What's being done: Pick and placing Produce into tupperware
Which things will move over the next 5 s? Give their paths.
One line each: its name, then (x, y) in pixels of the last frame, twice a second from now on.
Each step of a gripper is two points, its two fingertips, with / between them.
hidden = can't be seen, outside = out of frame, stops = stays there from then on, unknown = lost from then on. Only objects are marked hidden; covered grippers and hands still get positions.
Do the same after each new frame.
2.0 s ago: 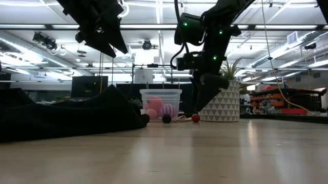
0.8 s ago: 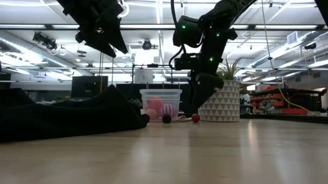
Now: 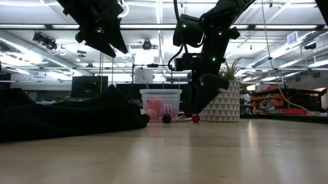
robot's left gripper: (116, 56)/(127, 53) (116, 56)/(126, 53) (117, 55)/(125, 54) (117, 56)/(123, 56) (118, 56)/(121, 57) (119, 55)/(123, 56) (119, 55)/(123, 56) (122, 52)/(125, 54) (125, 51)/(127, 53) (134, 42)/(134, 46) (137, 39)/(137, 44)
robot's right gripper: (195, 113)/(191, 108) (257, 88)/(250, 88) outside (204, 120)/(225, 124) (205, 116)/(221, 118) (188, 119)/(206, 121) (192, 122)/(210, 123) (196, 117)/(215, 118) (195, 114)/(212, 114) (190, 123)/(207, 123) (192, 125)/(208, 125)

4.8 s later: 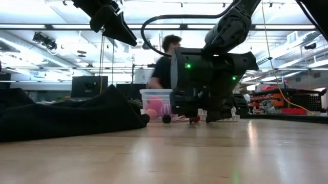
small red fruit: (196, 118) (196, 118) (196, 118) (196, 118) (195, 118) (200, 96) (202, 56) (194, 24) (180, 34) (166, 44) (161, 58)
robot's left gripper: (136, 39)/(136, 44) (138, 38)/(138, 42) (138, 37)/(138, 42) (138, 38)/(138, 42) (138, 38)/(138, 42) (138, 38)/(138, 42) (139, 13)/(141, 11) outside outside outside outside
robot's right gripper: (192, 125)/(209, 125) (190, 125)/(206, 125) (190, 124)/(205, 124) (193, 124)/(203, 124) (193, 123)/(200, 122) (197, 114)/(203, 113) (200, 49)/(207, 51) (186, 9)/(191, 12) (175, 27)/(179, 30) (163, 44)/(165, 46) (160, 52)/(161, 55)

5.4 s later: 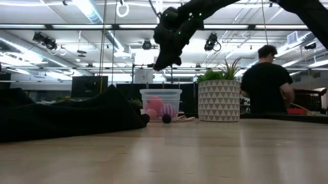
small red fruit: (158, 67) (162, 86) (165, 92) (167, 96) (167, 97) (167, 97) (167, 98) hidden hidden hidden hidden
robot's right gripper: (155, 66)/(156, 69) (161, 84)/(162, 85) (166, 90)/(167, 91) (166, 93)/(168, 94) (166, 93)/(167, 94) (165, 93)/(167, 94) (166, 93)/(167, 94) (165, 93)/(167, 94) (167, 87)/(168, 89) (194, 49)/(195, 53) (254, 28)/(257, 38)

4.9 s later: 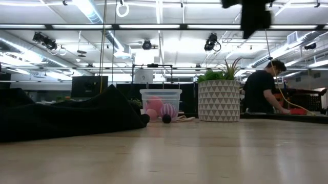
robot's right gripper: (245, 31)/(247, 38) (309, 19)/(310, 39) (191, 101)/(203, 104) (171, 95)/(183, 98) (160, 113)/(174, 115) (159, 116)/(177, 117) (159, 122)/(176, 123) (161, 122)/(177, 123) (160, 122)/(177, 123) (162, 122)/(175, 123) (164, 122)/(173, 123)

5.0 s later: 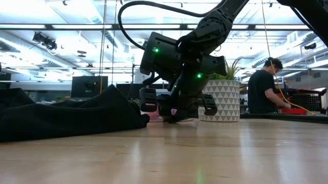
small dark berry: (171, 119) (168, 117) (167, 80) (164, 64) (161, 64) (162, 50) (160, 47) (156, 66) (166, 76) (165, 87) (167, 91)
robot's right gripper: (164, 122)/(173, 123) (162, 120)/(170, 121) (160, 73)/(168, 75) (162, 70)/(168, 71) (153, 64)/(158, 65) (158, 47)/(162, 49) (152, 46)/(155, 49) (157, 68)/(159, 71) (162, 76)/(164, 78) (161, 89)/(163, 91) (164, 91)/(165, 93)

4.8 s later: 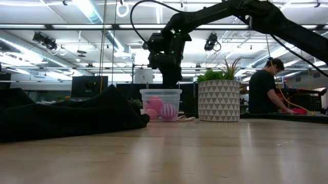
robot's right gripper: (164, 91)/(165, 93) (163, 91)/(165, 93) (163, 91)/(164, 93) (163, 91)/(165, 93) (161, 85)/(162, 87) (172, 45)/(172, 45) outside outside outside (249, 12)/(249, 12) (246, 17)/(246, 17)

